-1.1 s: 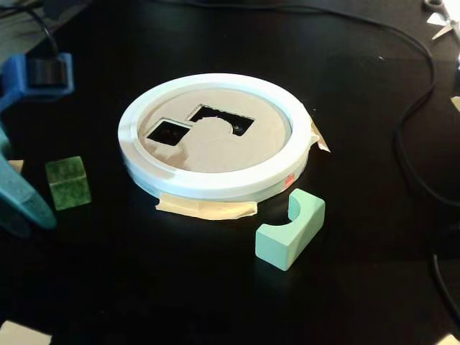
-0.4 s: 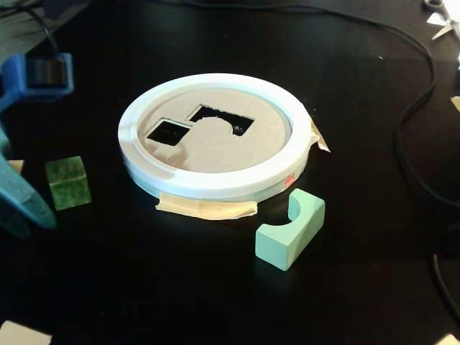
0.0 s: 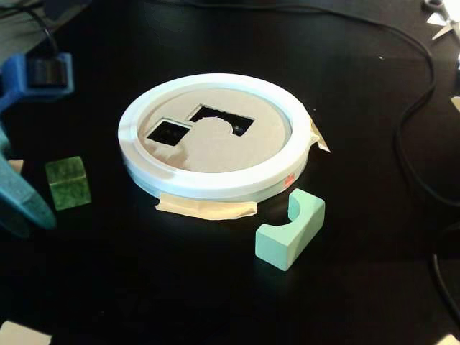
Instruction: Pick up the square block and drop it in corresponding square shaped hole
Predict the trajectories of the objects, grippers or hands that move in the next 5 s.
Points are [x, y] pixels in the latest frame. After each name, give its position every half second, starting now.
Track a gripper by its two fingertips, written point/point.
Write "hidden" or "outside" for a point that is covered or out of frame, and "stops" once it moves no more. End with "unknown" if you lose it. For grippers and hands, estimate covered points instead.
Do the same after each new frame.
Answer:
dark green cube: [68, 183] [68, 183] [68, 183] [68, 183] [68, 183] [68, 183] [68, 183] [68, 183] [68, 183] [69, 180] [86, 159]
gripper: [37, 241]/[66, 241] [37, 241]/[66, 241] [38, 240]/[67, 239] [31, 189]/[54, 174] [28, 67]/[49, 77] [35, 103]/[65, 138] [64, 163]/[95, 199] [70, 175]/[99, 211] [68, 179]/[91, 208] [68, 179]/[77, 190] [93, 150]/[102, 159]

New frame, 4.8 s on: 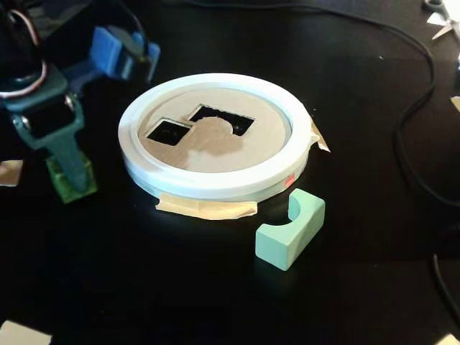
dark green cube: [71, 176] [109, 134] [146, 93] [155, 110] [167, 125] [167, 125] [169, 126] stops
gripper: [72, 176]/[81, 187] [119, 93]/[131, 97] [147, 91]/[163, 94] [152, 116]/[170, 119] [150, 112]/[200, 119] [151, 111]/[208, 113] [158, 120]/[216, 124] [170, 130]/[227, 133] [147, 105]/[207, 109] [96, 127]/[155, 131] [46, 200]/[66, 187]

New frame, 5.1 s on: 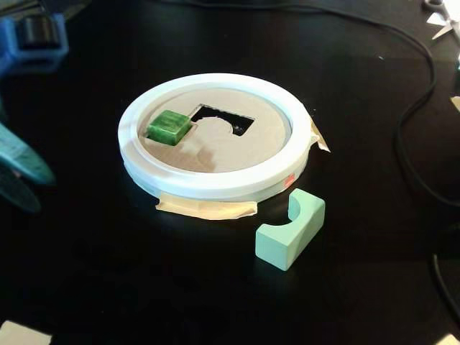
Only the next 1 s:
gripper: [48, 211]/[68, 196] [43, 251]/[69, 240] [43, 250]/[70, 240]

